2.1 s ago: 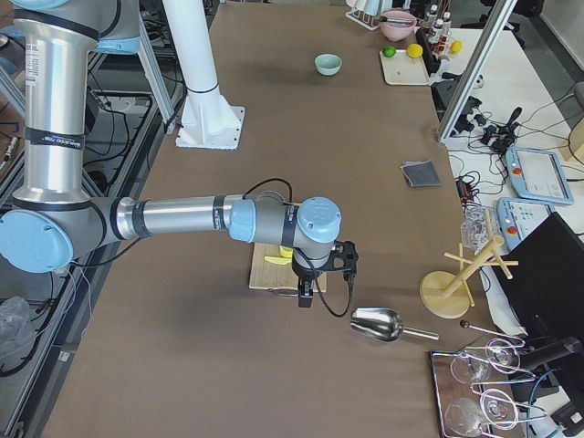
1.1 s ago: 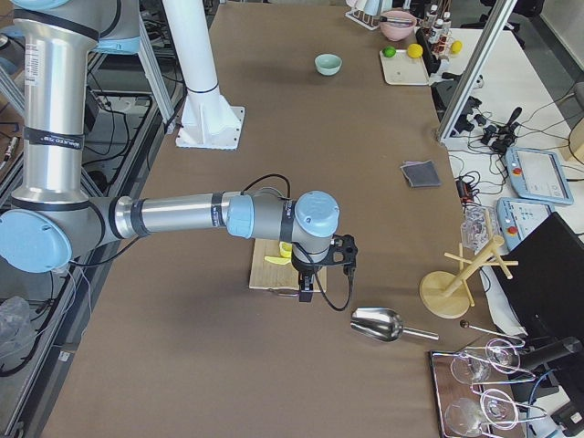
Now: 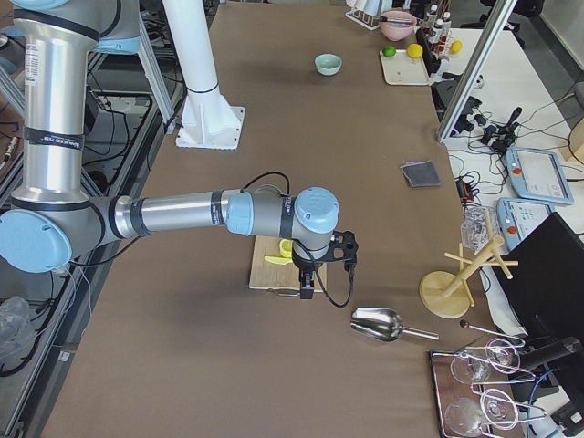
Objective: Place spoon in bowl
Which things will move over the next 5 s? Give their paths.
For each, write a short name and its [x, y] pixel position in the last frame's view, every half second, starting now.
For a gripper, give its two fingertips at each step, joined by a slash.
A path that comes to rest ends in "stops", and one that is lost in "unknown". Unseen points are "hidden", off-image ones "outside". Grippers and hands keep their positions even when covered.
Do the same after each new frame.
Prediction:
robot's left gripper: outside outside outside outside [337, 12]/[332, 19] [331, 34]/[325, 41] [335, 45]/[329, 51] [336, 48]/[331, 54] [332, 55]/[326, 61] [328, 60]/[322, 65] [326, 64]/[326, 64]
robot's right gripper: [304, 260]/[304, 292] [304, 260]/[304, 292] [305, 259]/[306, 291] [320, 236]/[324, 266] [320, 220]/[329, 249] [316, 215]/[327, 242] [314, 208]/[328, 233] [307, 204]/[323, 226] [299, 206]/[315, 227] stops

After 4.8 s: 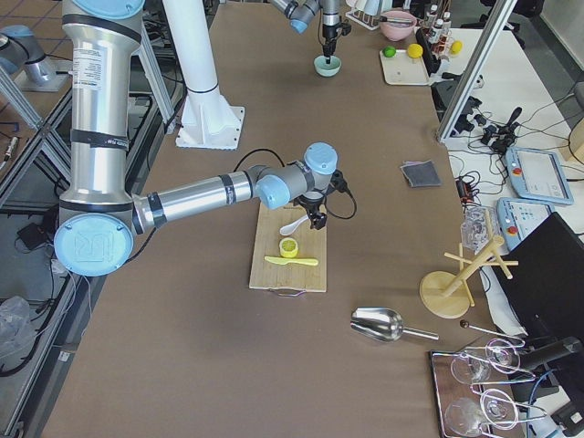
light green bowl: [328, 66] [335, 72] [336, 82] [326, 100] [317, 117] [314, 123] [311, 128] stops
white spoon: [295, 224] [295, 224] [295, 224] [295, 224] [295, 224] [295, 224] [295, 224] [295, 224] [295, 224] [295, 222] [299, 214]
robot's left gripper: [326, 62]/[323, 65] [331, 65]/[331, 66] [335, 79]/[335, 79] [331, 95]/[331, 95] [314, 114]/[314, 115] [310, 117]/[310, 118] [312, 110]/[311, 117] [317, 105]/[316, 112] [320, 103]/[319, 110] [321, 103]/[320, 109] [332, 92]/[330, 99]
robot's right gripper: [297, 205]/[312, 226] [298, 205]/[313, 225] [299, 203]/[314, 222] [301, 199]/[319, 215] [302, 198]/[319, 214] [300, 201]/[316, 217] [300, 205]/[316, 222] [300, 210]/[314, 225] [302, 215]/[312, 226] [304, 215]/[310, 222] [306, 208]/[309, 212]

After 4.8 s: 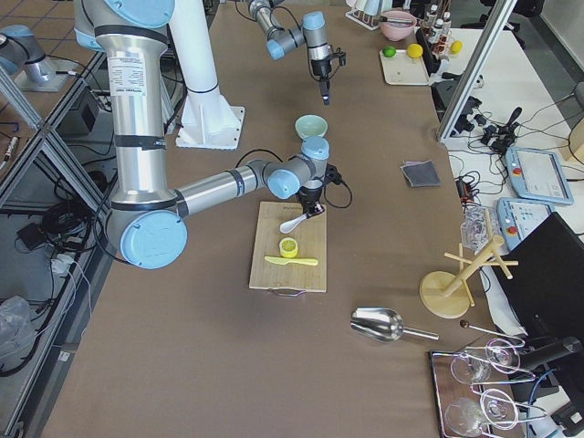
white spoon: [295, 222] [306, 200] [317, 178] [325, 147] [331, 120] [330, 118] [327, 118] [320, 125] [317, 128] stops
robot's left gripper: [326, 99]/[324, 105] [347, 75]/[345, 83] [363, 45]/[362, 54] [358, 30]/[355, 41] [348, 7]/[345, 18] outside/[340, 5] stops
robot's right gripper: [305, 213]/[308, 216] [310, 200]/[313, 203] [330, 171]/[333, 174] [344, 139]/[346, 143] [344, 114]/[345, 117] [345, 108]/[345, 111] [337, 115]/[337, 118] [329, 119]/[329, 122] [332, 110]/[333, 120] [354, 127]/[359, 146] [343, 192]/[345, 215]

